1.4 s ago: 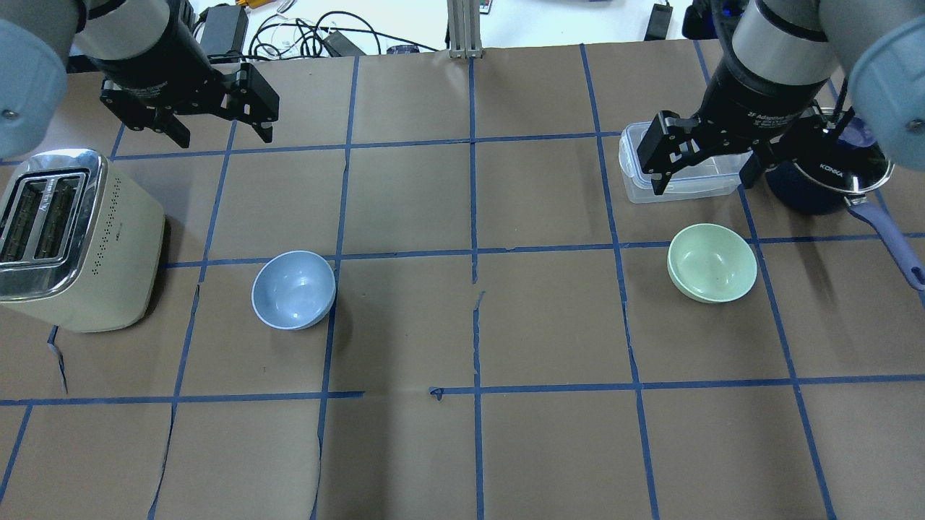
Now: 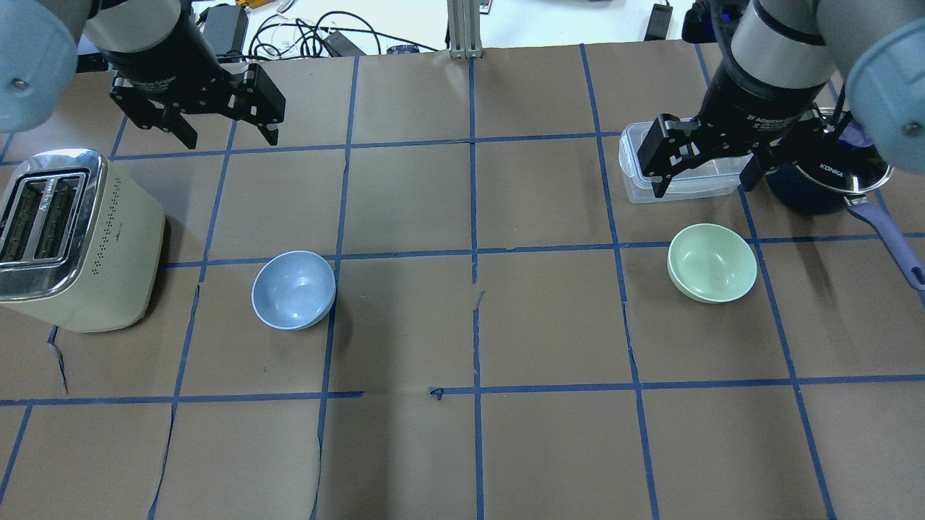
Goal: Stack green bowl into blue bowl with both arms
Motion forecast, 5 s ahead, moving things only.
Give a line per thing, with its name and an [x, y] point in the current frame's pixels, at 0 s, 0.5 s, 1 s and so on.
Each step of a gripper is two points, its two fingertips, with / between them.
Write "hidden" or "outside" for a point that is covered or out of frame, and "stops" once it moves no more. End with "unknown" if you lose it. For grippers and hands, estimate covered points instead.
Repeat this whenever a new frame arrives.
blue bowl: [293, 290] [293, 290] [293, 290] [293, 290] [293, 290] [293, 290] [293, 290] [293, 290] [293, 290] [299, 281] [369, 272]
robot's left gripper: [192, 146]/[268, 142] [193, 147]/[268, 143] [193, 147]/[268, 144] [196, 153]/[270, 149] [196, 157]/[271, 153] [193, 164]/[266, 163] [169, 221]/[232, 218] [202, 276]/[257, 269] [235, 290]/[280, 284] [265, 286]/[272, 286] [321, 273]/[323, 272]
robot's right gripper: [658, 191]/[739, 185] [658, 191]/[739, 186] [659, 191]/[739, 186] [659, 191]/[740, 186] [659, 192]/[740, 186] [660, 191]/[740, 186] [665, 192]/[744, 187] [694, 207]/[764, 208] [666, 215]/[725, 214] [645, 235]/[699, 231] [643, 248]/[691, 244]

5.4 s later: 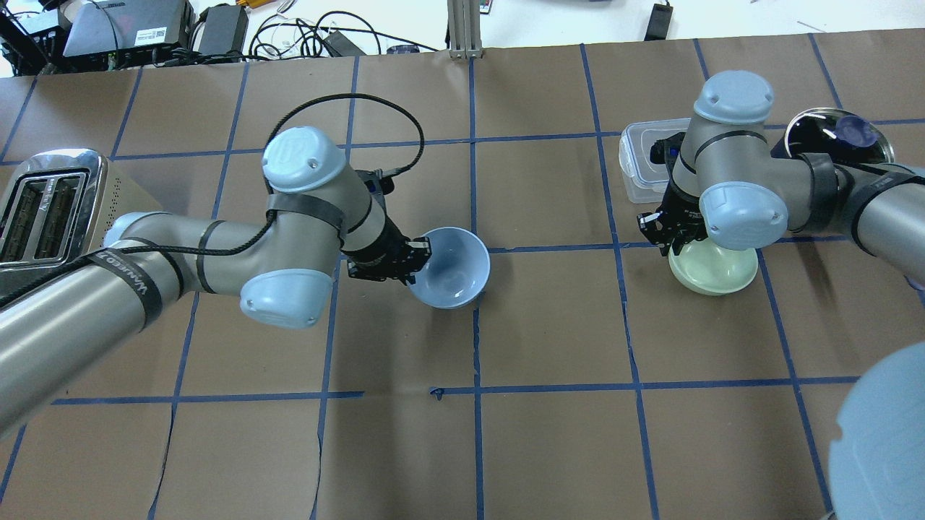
blue bowl: [448, 267] [481, 278] stops
green bowl: [713, 257] [719, 233] [727, 212] [714, 207] [701, 201] [557, 228] [507, 252] [489, 265] [482, 275] stops
robot's left gripper: [421, 279]/[424, 279] [445, 289]/[448, 288] [428, 287]/[447, 282] [339, 223]/[392, 215] [215, 160]/[286, 162] [209, 160]/[282, 155] [211, 164]/[283, 159] stops
robot's right gripper: [664, 250]/[674, 249] [676, 232]/[679, 231] [679, 215]/[682, 215] [674, 204]/[677, 204] [606, 198]/[609, 198] [512, 220]/[515, 220] [462, 245]/[465, 246] [449, 255]/[452, 256] [435, 247]/[463, 254] [464, 191]/[521, 202] [556, 161]/[622, 165]

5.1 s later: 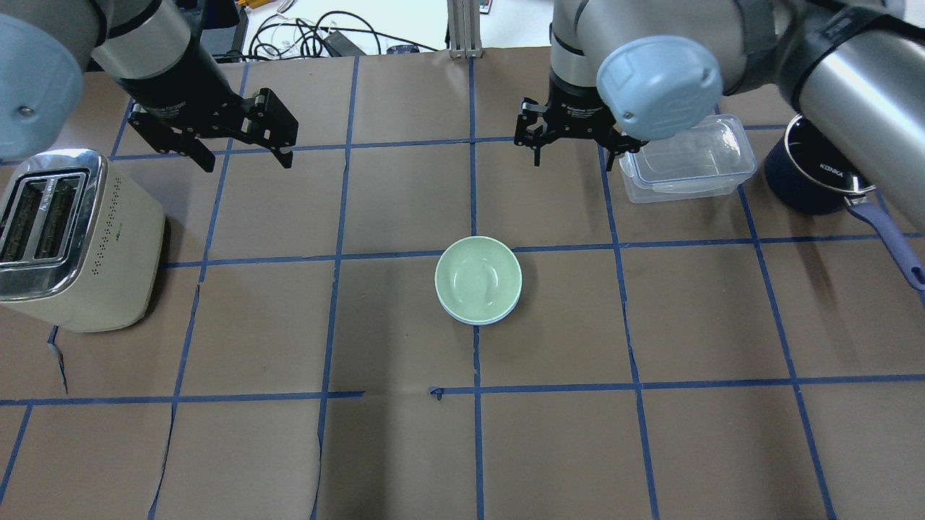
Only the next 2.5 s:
robot's right gripper: [577, 162]/[646, 163] [640, 184]/[717, 182] [654, 198]/[735, 196] stops

